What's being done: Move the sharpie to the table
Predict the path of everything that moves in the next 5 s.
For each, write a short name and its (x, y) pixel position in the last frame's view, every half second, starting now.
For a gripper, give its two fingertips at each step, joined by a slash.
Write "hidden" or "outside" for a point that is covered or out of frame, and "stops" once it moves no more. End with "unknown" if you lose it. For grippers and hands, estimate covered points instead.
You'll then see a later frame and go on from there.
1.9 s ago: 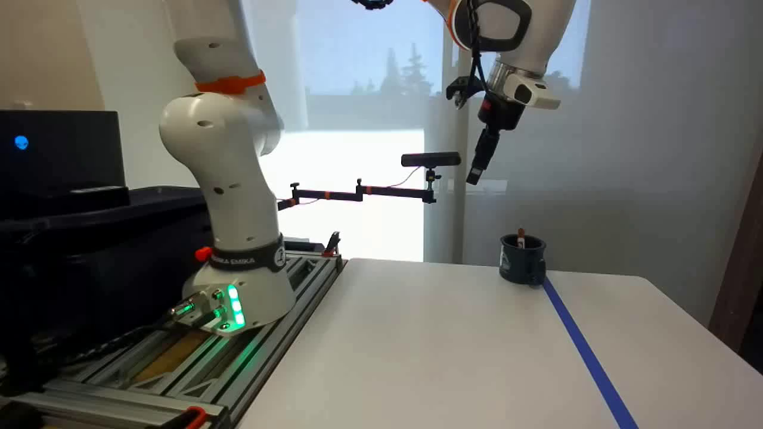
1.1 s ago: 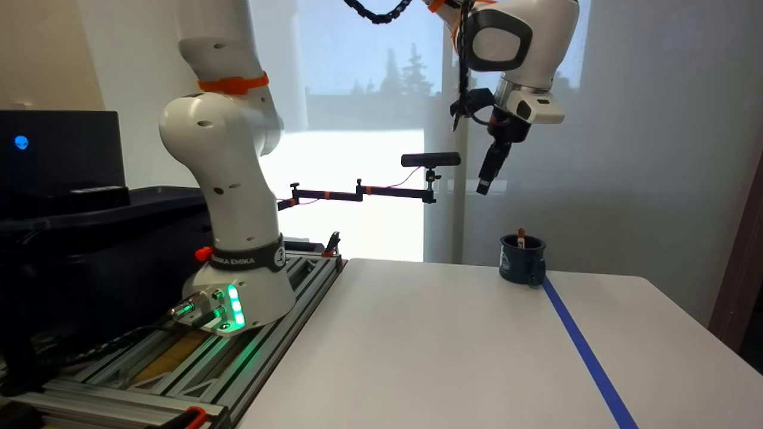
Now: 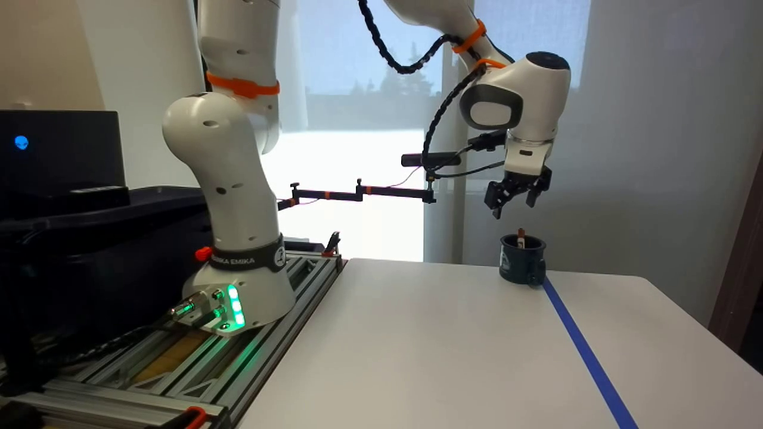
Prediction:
gripper: (497, 217)/(528, 206) (503, 219)/(539, 213) (512, 222)/(538, 220) (518, 228)/(538, 228) (518, 234)/(532, 234) (518, 236)/(529, 237) (515, 240)/(527, 241) (514, 242)/(527, 243) (518, 244)/(528, 245) (520, 244)/(527, 245) (521, 236)/(528, 237)

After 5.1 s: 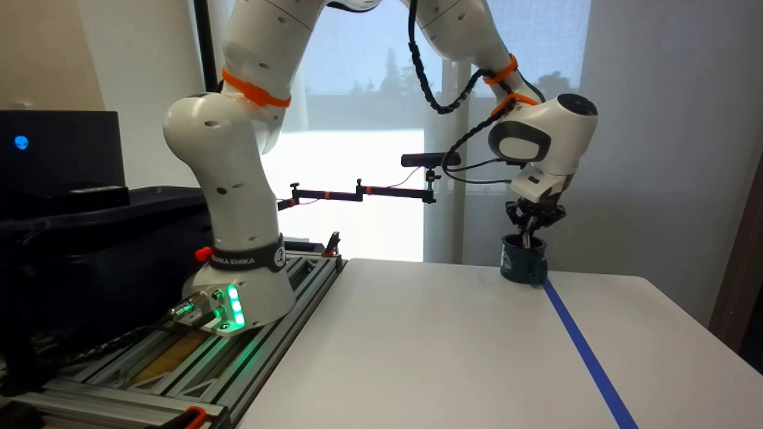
sharpie marker: (527, 244) (535, 221) (535, 228) (534, 243) (531, 259) (519, 290) (510, 305) (508, 307) (507, 308) (518, 309) (529, 310)
gripper: (522, 234)/(529, 235) (529, 212)/(536, 213) (539, 194)/(548, 193) (545, 213)/(555, 212) (524, 253)/(534, 253) (512, 282)/(522, 283) (504, 296)/(513, 297) (502, 302)/(511, 302) (492, 294)/(516, 294) (498, 272)/(540, 267) (497, 264)/(539, 257)

